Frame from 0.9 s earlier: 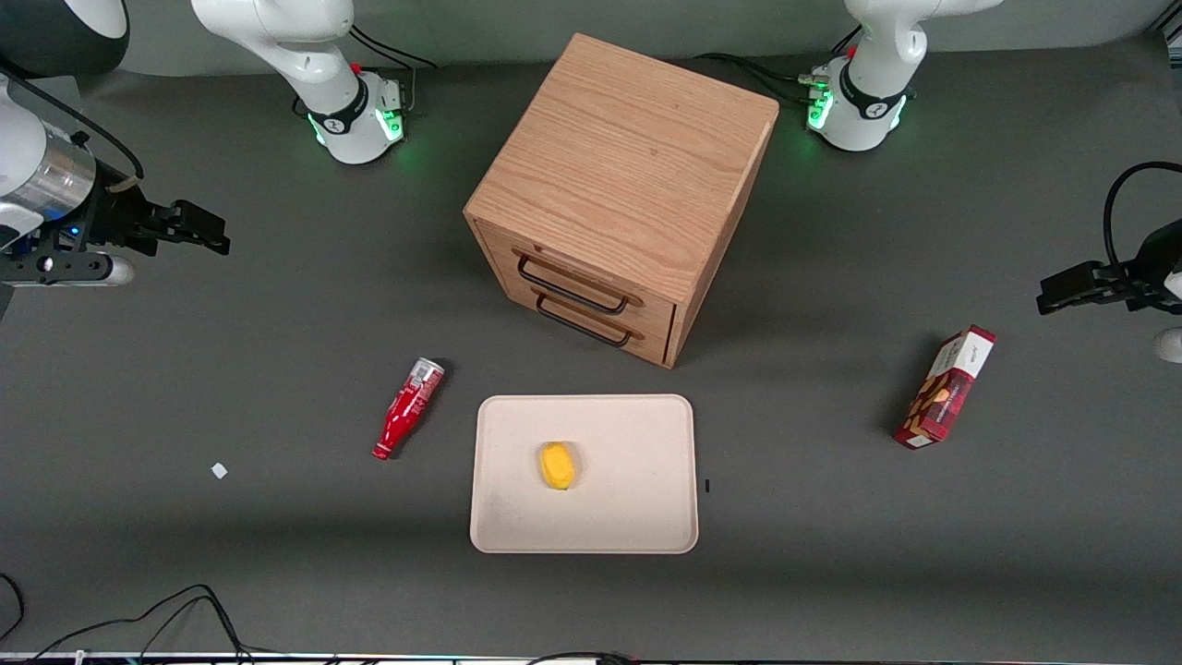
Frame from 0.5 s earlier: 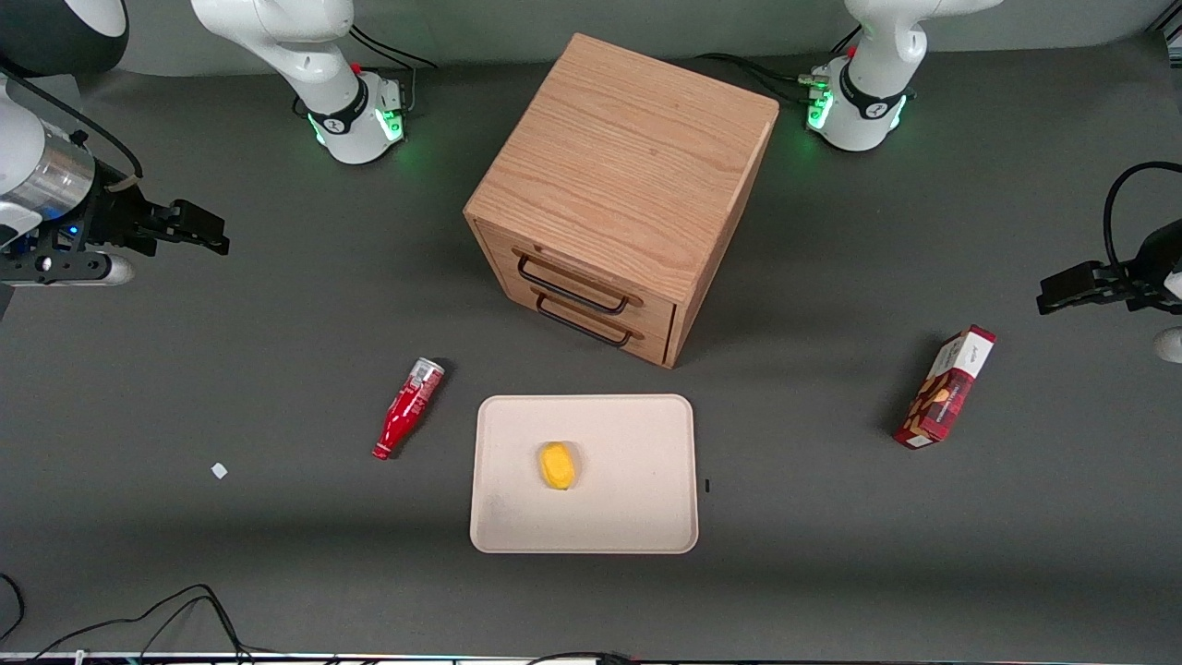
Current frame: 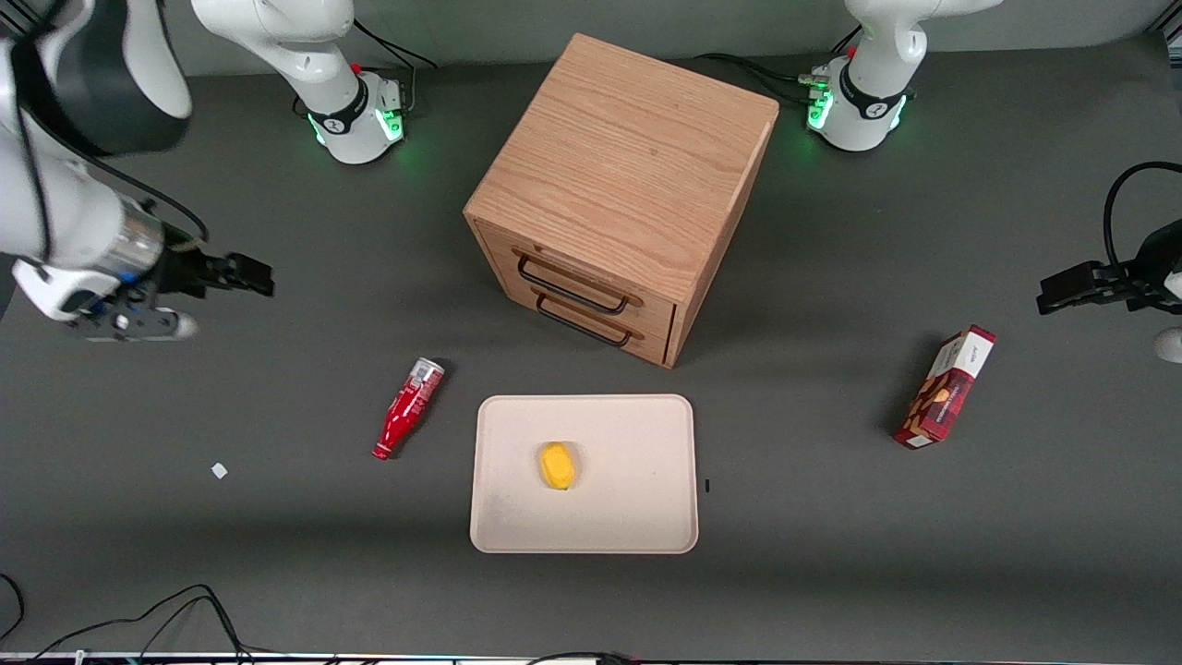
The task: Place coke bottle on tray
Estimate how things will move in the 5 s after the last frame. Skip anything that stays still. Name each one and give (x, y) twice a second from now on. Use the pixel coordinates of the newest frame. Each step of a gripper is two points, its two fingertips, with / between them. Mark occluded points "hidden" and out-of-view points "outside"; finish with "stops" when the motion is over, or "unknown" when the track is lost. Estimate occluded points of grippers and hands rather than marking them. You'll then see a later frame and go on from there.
red coke bottle: (410, 406) (410, 406) (410, 406) (410, 406) (410, 406) (410, 406) (410, 406) (334, 385) (258, 364) (297, 395) (423, 452)
gripper: (208, 292)/(270, 290) (322, 340)/(374, 352) (373, 362)/(416, 380) (390, 377)/(430, 396) (400, 386)/(438, 405) (403, 388)/(437, 405) (408, 394)/(429, 404) (347, 386)/(374, 398) (262, 350)/(297, 361) (271, 360)/(308, 368) (426, 440)/(458, 441)

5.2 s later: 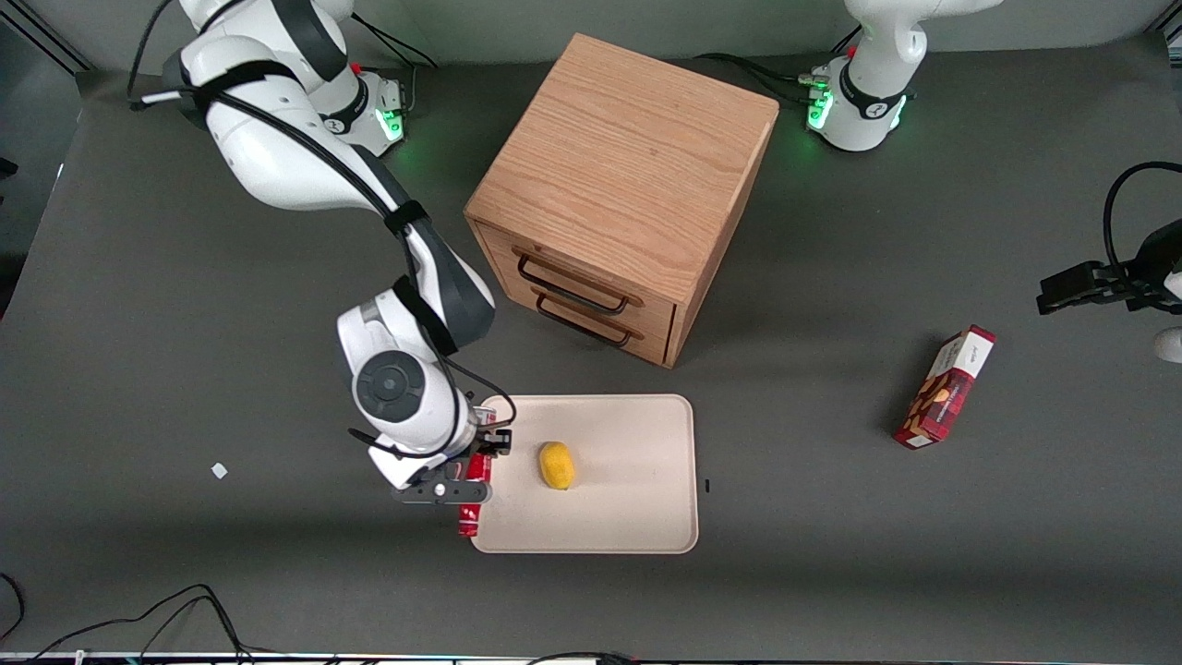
gripper: (462, 452)/(493, 452) (480, 463)/(508, 463) (484, 469)/(512, 468) (481, 468)/(513, 467) (470, 468)/(519, 467) (467, 465)/(517, 464) (418, 434)/(475, 435) (306, 388)/(372, 392) (192, 342)/(261, 346) (185, 287)/(255, 288) (168, 236)/(236, 230)

